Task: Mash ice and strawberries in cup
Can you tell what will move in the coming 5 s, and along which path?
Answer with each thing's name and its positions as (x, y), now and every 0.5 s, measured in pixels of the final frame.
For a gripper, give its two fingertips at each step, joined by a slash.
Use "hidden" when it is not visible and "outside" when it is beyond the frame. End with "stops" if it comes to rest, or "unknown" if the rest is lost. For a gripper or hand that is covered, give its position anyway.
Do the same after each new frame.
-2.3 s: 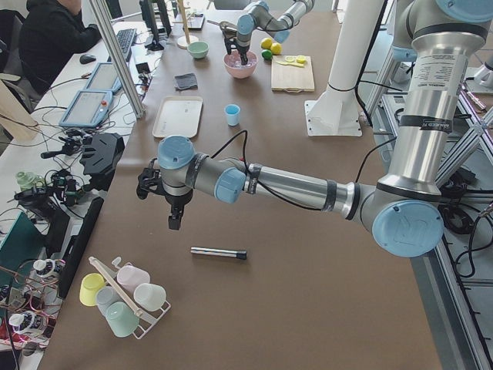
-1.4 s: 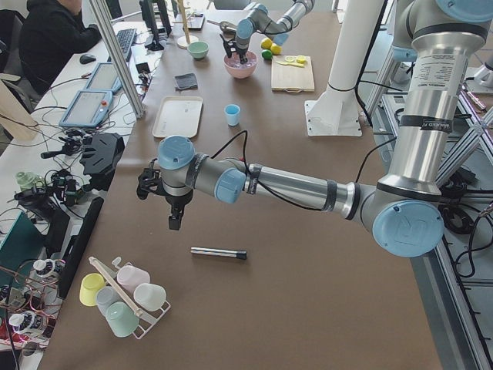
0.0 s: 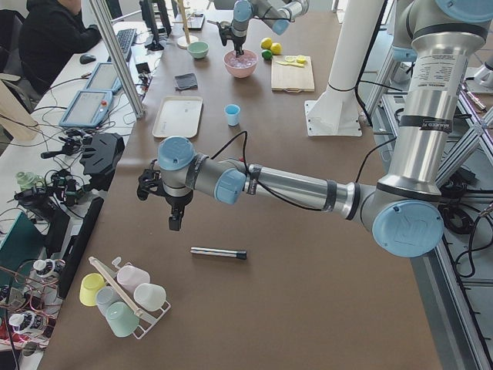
clear ice cube: (238, 55) (239, 75) (241, 94) (237, 101) (233, 105) hidden hidden hidden hidden hidden hidden
robot's left gripper: (178, 227)/(184, 202) (178, 227)/(184, 202) (179, 228)/(185, 203) (182, 232)/(187, 206) (181, 232)/(186, 206) (180, 230)/(185, 205) (180, 226)/(185, 201) (189, 187)/(192, 167) (205, 149)/(208, 132) (213, 160)/(215, 144) (221, 161)/(223, 146)
robot's right gripper: (237, 57)/(236, 52) (238, 73)/(237, 68) (239, 98)/(239, 93) (237, 107)/(237, 102) (232, 107)/(232, 102) (230, 110)/(230, 105) (231, 110)/(232, 100) (231, 80)/(230, 71) (226, 43)/(224, 34) (235, 33)/(232, 24) (252, 27)/(249, 20)

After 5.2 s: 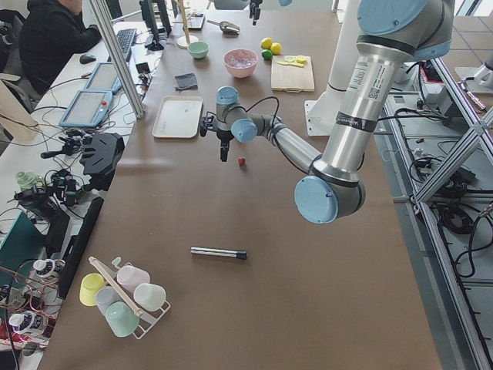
robot's left gripper: (224, 161)/(226, 145) (232, 163)/(234, 148) (239, 164)/(242, 150) (241, 166)/(243, 156) (239, 161)/(240, 155) (228, 127)/(228, 122) (228, 109)/(227, 104) (232, 109)/(231, 104) (231, 116)/(229, 107) (223, 150)/(223, 135) (208, 207)/(212, 189)
robot's right gripper: (254, 26)/(251, 19) (247, 20)/(245, 14) (243, 12)/(242, 6) (244, 10)/(243, 4) stops

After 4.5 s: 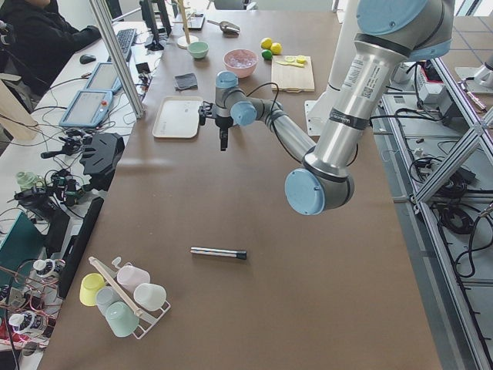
steel muddler with black tip: (219, 253) (219, 253) (219, 253) (219, 253) (218, 251) (213, 239) (209, 227) (205, 197) (200, 143) (196, 90) (206, 93)
robot's left gripper: (223, 151)/(223, 136) (208, 208)/(211, 190) (201, 254)/(206, 233) (205, 263)/(210, 242) (208, 264)/(213, 243) (211, 260)/(215, 246) (209, 246)/(211, 240) (183, 195)/(186, 190) (168, 129)/(170, 124) (188, 88)/(190, 84) (210, 80)/(212, 76)

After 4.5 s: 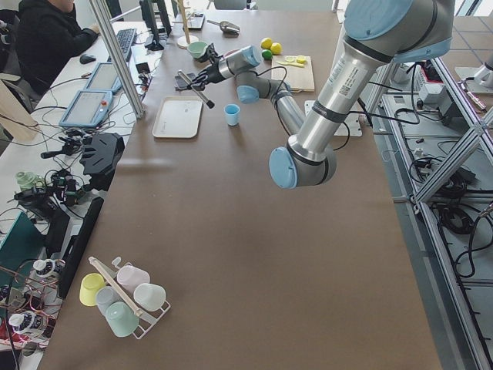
steel muddler with black tip: (196, 89) (206, 93) (217, 97) (222, 96) (217, 83) (218, 84) (219, 85) (217, 93) (205, 137) (194, 181) (206, 211)
robot's left gripper: (189, 88)/(191, 84) (210, 80)/(212, 76) (212, 92)/(213, 88) (218, 97)/(219, 93) (209, 79)/(211, 76) (213, 91)/(214, 87) (217, 96)/(218, 92) (210, 80)/(211, 76) (191, 102)/(193, 97) (185, 185)/(187, 179) (210, 247)/(211, 240)

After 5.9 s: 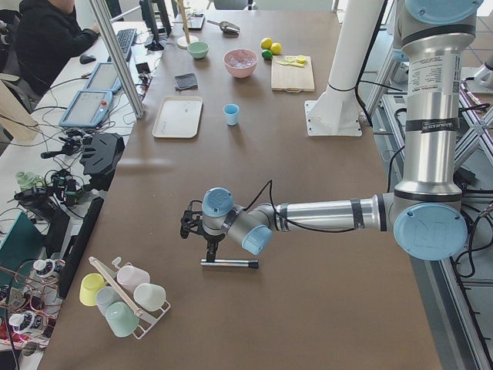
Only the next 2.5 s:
robot's left gripper: (211, 257)/(215, 233) (183, 243)/(190, 217) (199, 247)/(205, 219) (193, 259)/(200, 231) (192, 261)/(199, 233) (202, 262)/(208, 234)

